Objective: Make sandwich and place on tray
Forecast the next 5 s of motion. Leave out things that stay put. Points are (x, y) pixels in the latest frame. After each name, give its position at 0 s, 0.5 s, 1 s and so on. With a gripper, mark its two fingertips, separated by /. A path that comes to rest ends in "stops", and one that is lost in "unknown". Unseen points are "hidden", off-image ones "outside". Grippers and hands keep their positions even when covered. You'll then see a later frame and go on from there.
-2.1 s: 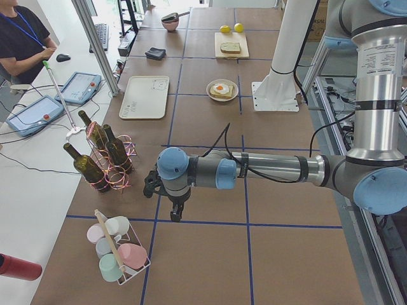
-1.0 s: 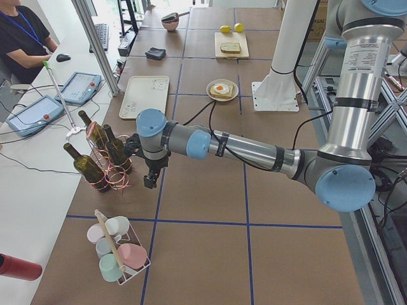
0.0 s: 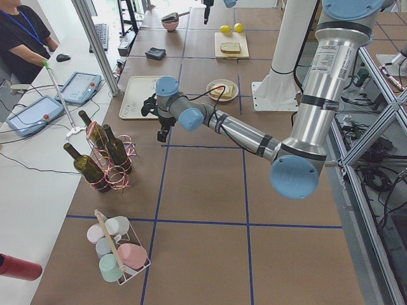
robot's left gripper: (165, 141)/(173, 126) (181, 125)/(185, 111) (185, 119)/(189, 105) stops
robot's right gripper: (208, 26)/(209, 24) (220, 37)/(222, 33) (228, 43)/(229, 39) (229, 47)/(230, 42) stops

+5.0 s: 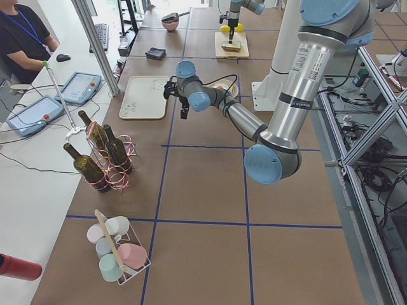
plain bread slice: (231, 46) (231, 47) (229, 45) (222, 47) (214, 53) (215, 66) (220, 78) (221, 83) (222, 86) stops
robot's left gripper: (185, 118)/(189, 105) (185, 118)/(189, 104) (185, 118)/(189, 104) (184, 115)/(188, 102) (186, 111)/(189, 97) (190, 109)/(192, 95) (191, 109)/(193, 95) (191, 109)/(193, 95) (192, 109)/(194, 95) (202, 106)/(203, 93) (216, 104)/(217, 95)
robot's right gripper: (231, 45)/(232, 45) (231, 45)/(231, 45) (230, 42)/(230, 41) (224, 38)/(224, 38) (214, 44)/(214, 44) (214, 63)/(214, 63) (222, 77)/(222, 77) (222, 79)/(222, 79) (219, 80)/(220, 80) (214, 76)/(216, 74) (205, 62)/(209, 61)

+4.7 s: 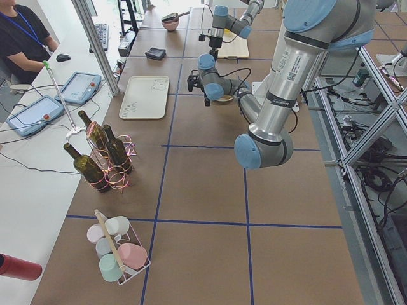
plain bread slice: (222, 87) (222, 87) (222, 87) (222, 87) (222, 87) (209, 85) (194, 82) (179, 79) (162, 84) (146, 90) (140, 92)
round cream plate: (222, 91) (222, 91) (222, 91) (222, 91) (222, 91) (209, 88) (194, 85) (179, 82) (164, 88) (148, 94) (143, 96)
bread slice with fried egg: hidden (221, 90) (221, 90) (221, 90) (221, 90) (208, 88) (194, 85) (179, 82) (163, 88) (147, 94) (142, 96)
robot's left gripper: (208, 106)/(209, 95) (220, 104)/(220, 96) (222, 105)/(223, 98) (223, 103)/(223, 101) (223, 103)/(223, 101) (220, 99)/(220, 99) (205, 95)/(205, 95) (187, 92)/(186, 92) (168, 94)/(167, 94) (158, 100)/(158, 99) (157, 101)/(157, 101)
robot's right gripper: (211, 70)/(213, 69) (202, 59)/(206, 58) (199, 55)/(203, 55) (198, 54)/(203, 54) (197, 50)/(201, 50) (194, 46)/(198, 46) (190, 42)/(192, 38) (189, 36)/(189, 30) (192, 29)/(190, 22) (193, 26)/(191, 19) (193, 24)/(191, 18)

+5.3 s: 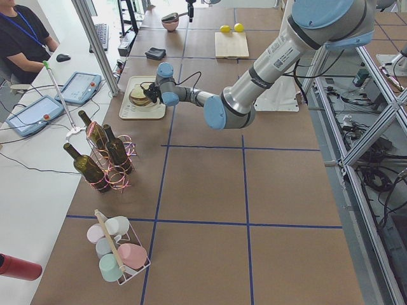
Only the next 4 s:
robot's left gripper: (160, 103)/(157, 99) (164, 110)/(155, 99) (160, 115)/(155, 101) (154, 141)/(155, 126) (156, 178)/(163, 162) (165, 209)/(173, 189) (189, 226)/(194, 203) (192, 228)/(196, 205) (190, 231)/(195, 208)
robot's right gripper: (193, 24)/(191, 17) (193, 24)/(192, 17) (195, 21)/(194, 15) (202, 13)/(200, 7) (209, 9)/(208, 3) stops

